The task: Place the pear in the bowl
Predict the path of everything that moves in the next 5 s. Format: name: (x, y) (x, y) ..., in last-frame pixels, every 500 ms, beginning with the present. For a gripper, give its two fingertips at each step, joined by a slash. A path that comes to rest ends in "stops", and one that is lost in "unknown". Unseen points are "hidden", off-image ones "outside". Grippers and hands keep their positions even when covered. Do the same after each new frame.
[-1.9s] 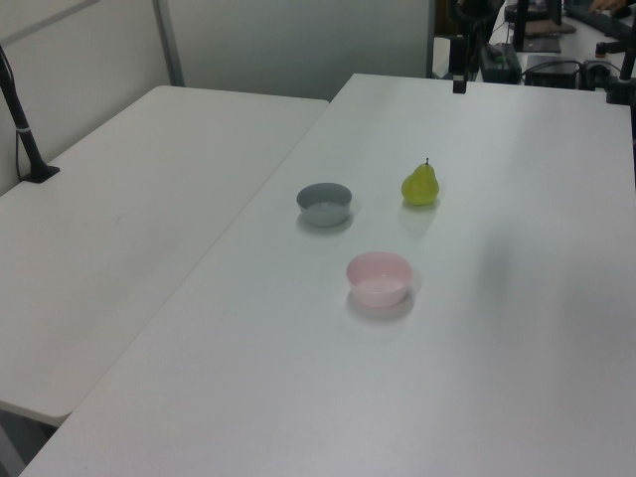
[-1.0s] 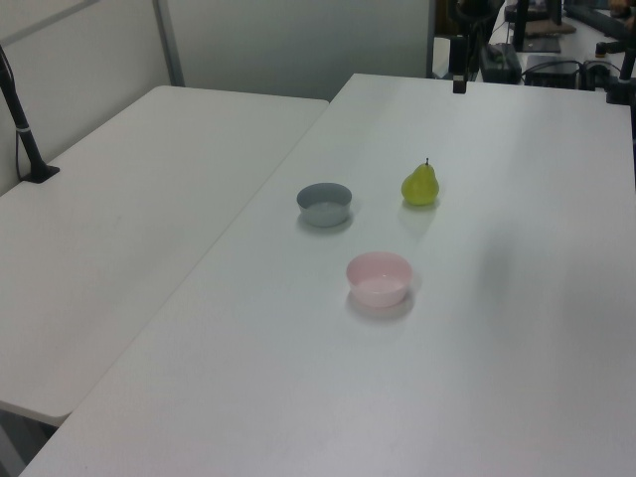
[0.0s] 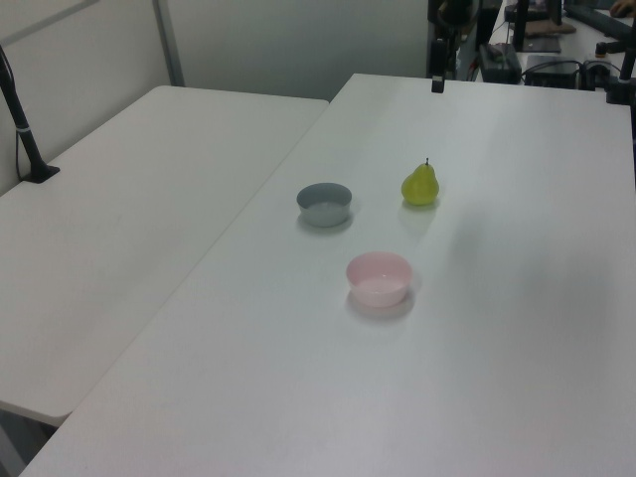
green pear: (420, 186) (420, 186) (420, 186) (420, 186) (420, 186) (419, 186) (419, 186) (419, 186) (420, 186) (423, 171) (425, 126)
gripper: (449, 72)/(438, 92) (432, 99)/(422, 120) (432, 142)/(425, 166) (429, 162)/(422, 186) (428, 170)/(421, 194) (423, 172)/(417, 197) (423, 173)/(417, 198) (422, 178)/(417, 198) (422, 178)/(417, 198) (426, 169)/(421, 188) (430, 115)/(423, 134)

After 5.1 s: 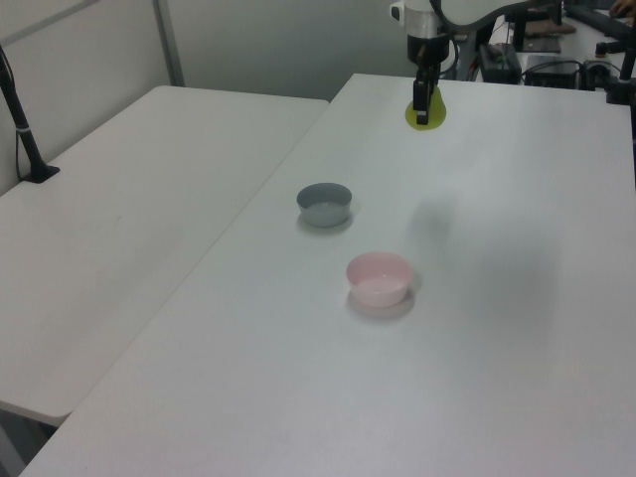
green pear: (426, 110) (403, 162) (391, 208) (382, 244) (375, 263) (379, 270) (388, 270) stops
gripper: (430, 105)/(423, 124) (403, 147)/(398, 169) (394, 203)/(389, 229) (386, 236)/(379, 262) (383, 249)/(376, 276) (384, 243)/(374, 276) (382, 240)/(372, 272) (393, 183)/(381, 214) (437, 98)/(429, 124) (460, 66)/(451, 86) (463, 64)/(453, 85)

